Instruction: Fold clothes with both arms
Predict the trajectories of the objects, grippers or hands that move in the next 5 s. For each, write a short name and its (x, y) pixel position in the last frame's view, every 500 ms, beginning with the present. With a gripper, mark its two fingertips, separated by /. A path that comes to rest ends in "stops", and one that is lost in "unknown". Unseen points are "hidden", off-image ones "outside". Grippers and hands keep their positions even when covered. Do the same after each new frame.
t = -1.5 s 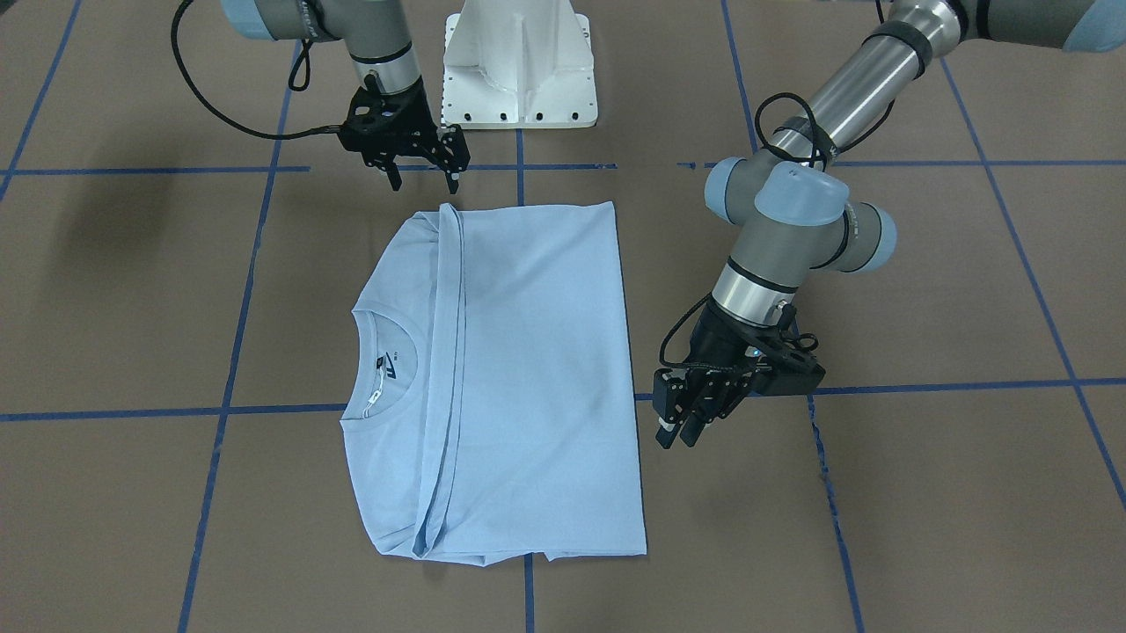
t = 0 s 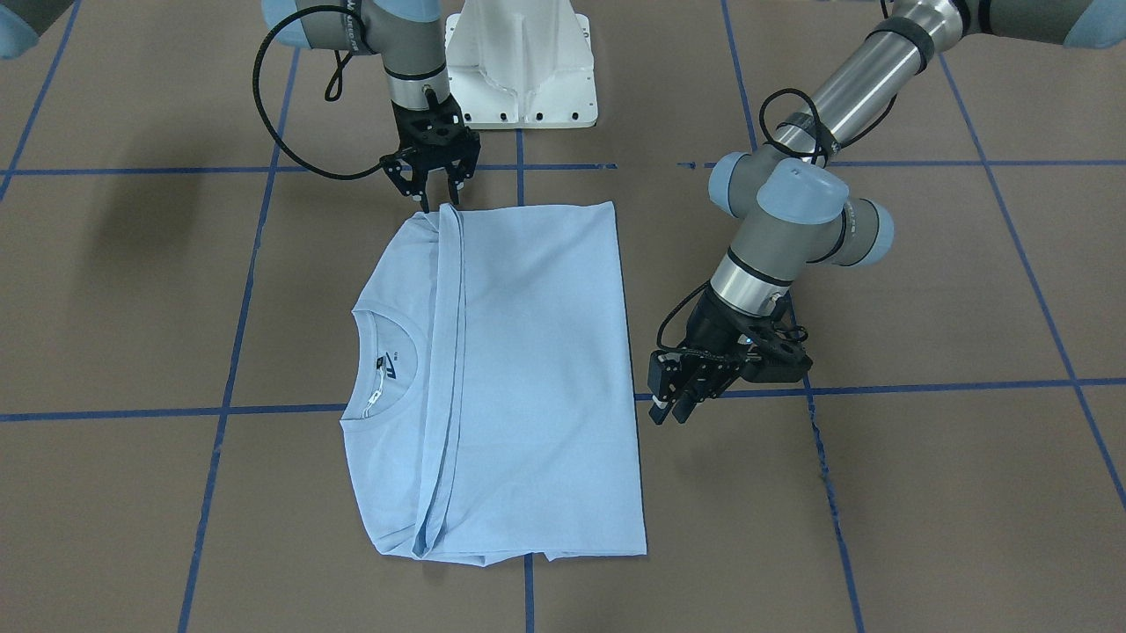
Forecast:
robot's left gripper: (675, 422)/(654, 423) (675, 421)/(653, 422) (674, 421)/(653, 422) (661, 412)/(639, 412) (653, 407)/(632, 407) (653, 406)/(632, 407) (652, 406)/(631, 407) (647, 402)/(626, 403) stops
robot's right gripper: (454, 202)/(427, 210) (452, 207)/(440, 211) (442, 212)/(442, 212) (405, 215)/(404, 216) (389, 211)/(388, 211) (384, 206)/(368, 209) (404, 201)/(366, 207) (412, 239)/(380, 244) (410, 259)/(386, 264) (399, 263)/(399, 263) (415, 261)/(400, 264)

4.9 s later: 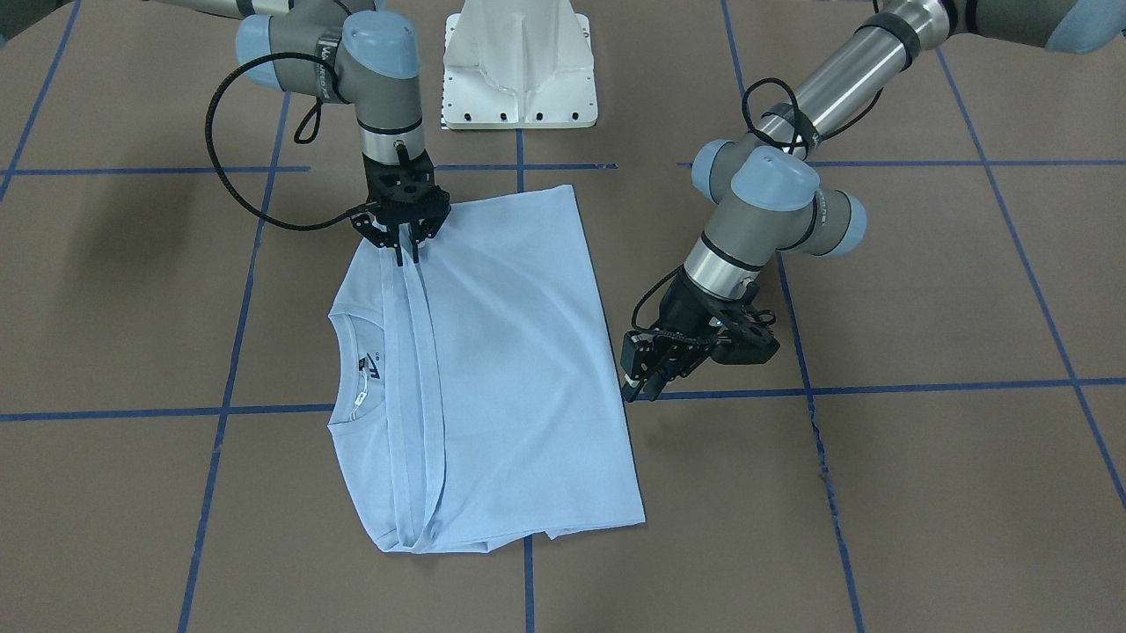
robot's right gripper: (411, 261)/(402, 263) (416, 262)/(395, 267) (406, 265)/(406, 265) (394, 270)/(394, 270) (376, 263)/(375, 263) (377, 258)/(361, 261) (395, 249)/(358, 252) (402, 243)/(364, 233) (387, 244)/(354, 228) stops

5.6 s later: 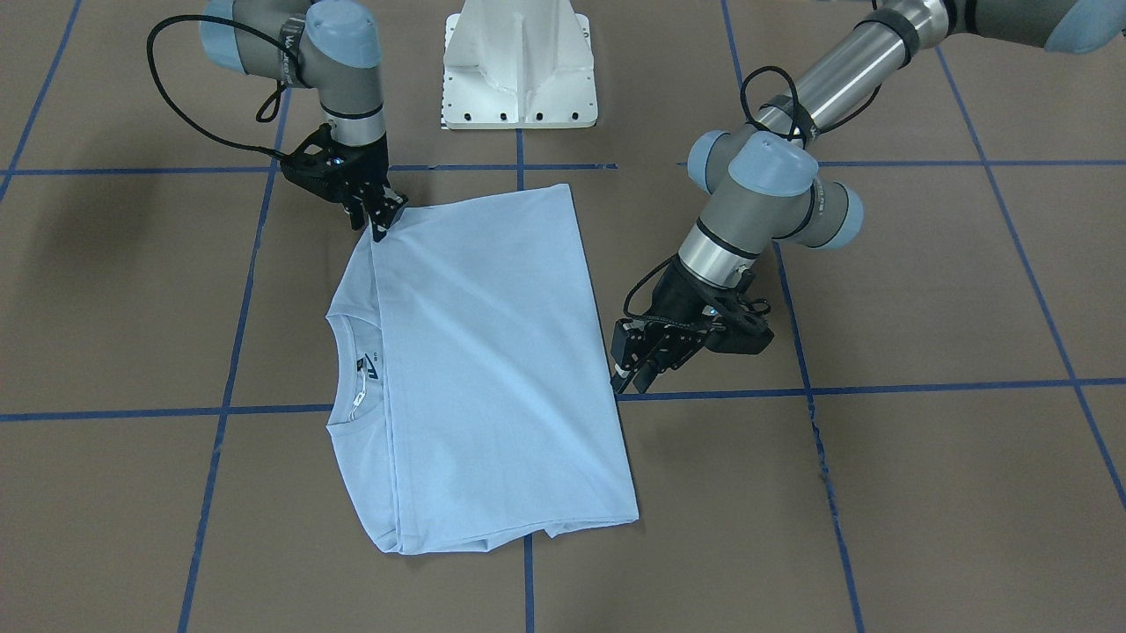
robot's left gripper: (635, 392)/(614, 392) (635, 392)/(614, 392) (635, 392)/(614, 392) (623, 374)/(602, 373) (605, 267)/(588, 266) (594, 204)/(577, 206) (587, 179)/(568, 182) (581, 174)/(563, 177) (583, 180)/(565, 184) stops
robot's right gripper: (379, 239)/(359, 228) (377, 238)/(359, 229) (373, 231)/(370, 229) (382, 218)/(380, 217) (383, 211)/(381, 210) (388, 206)/(386, 205) stops

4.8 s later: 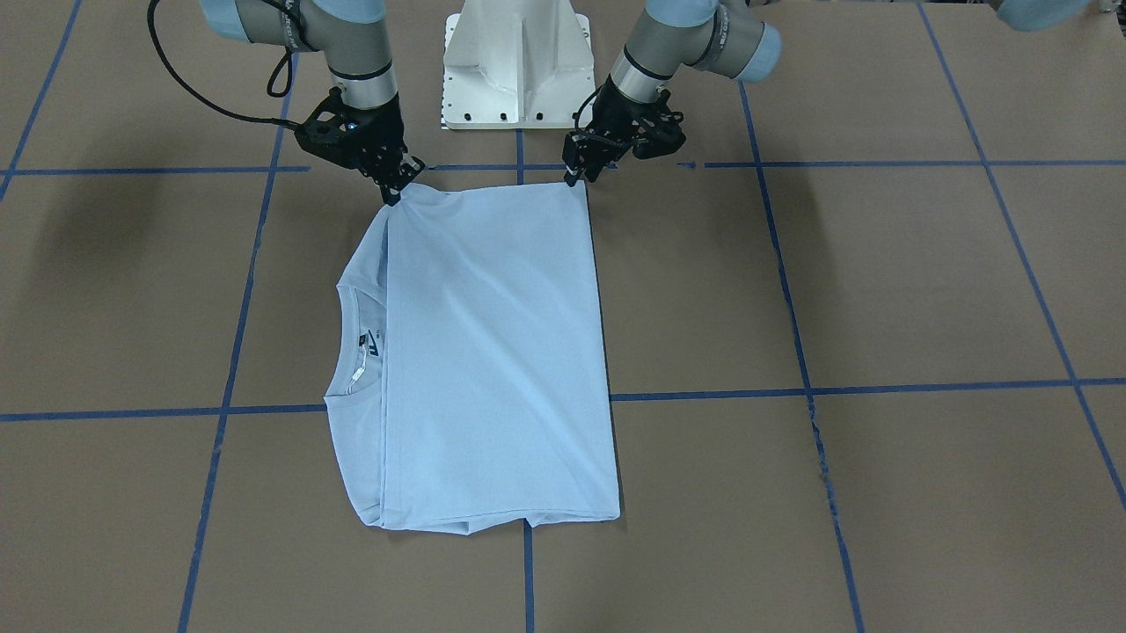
light blue T-shirt: (477, 360) (477, 360) (477, 360) (478, 355) (483, 338) (489, 321) (489, 339) (489, 359) (489, 379) stops
robot's left gripper: (585, 183)/(566, 187) (582, 184)/(566, 188) (574, 189)/(571, 189) (565, 163)/(564, 164) (548, 103)/(547, 103) (565, 150)/(564, 150) (584, 246)/(583, 246) (602, 351)/(602, 351) (673, 459)/(644, 466) (733, 435)/(678, 438) (963, 373)/(896, 358)
robot's right gripper: (393, 203)/(392, 202) (393, 203)/(391, 202) (393, 203)/(391, 202) (395, 196)/(393, 195) (391, 173)/(389, 172) (391, 224)/(389, 223) (390, 298)/(388, 297) (397, 381)/(394, 380) (341, 510)/(304, 505) (236, 521)/(161, 518) outside

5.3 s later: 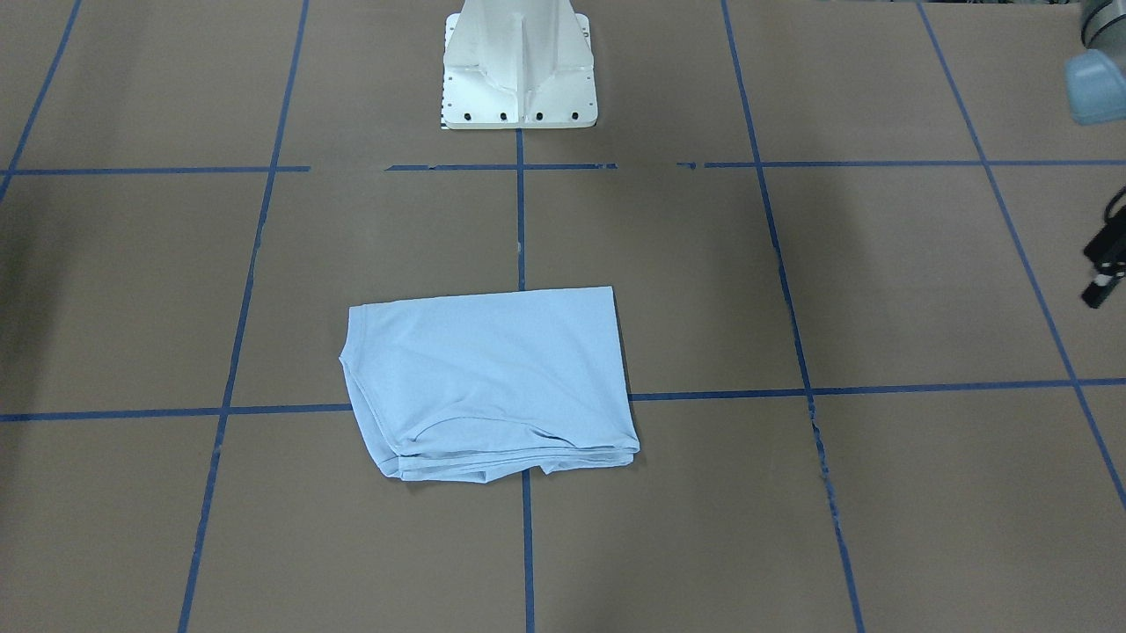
robot's left gripper: outside/(1085, 307) outside outside outside outside outside outside outside outside stops

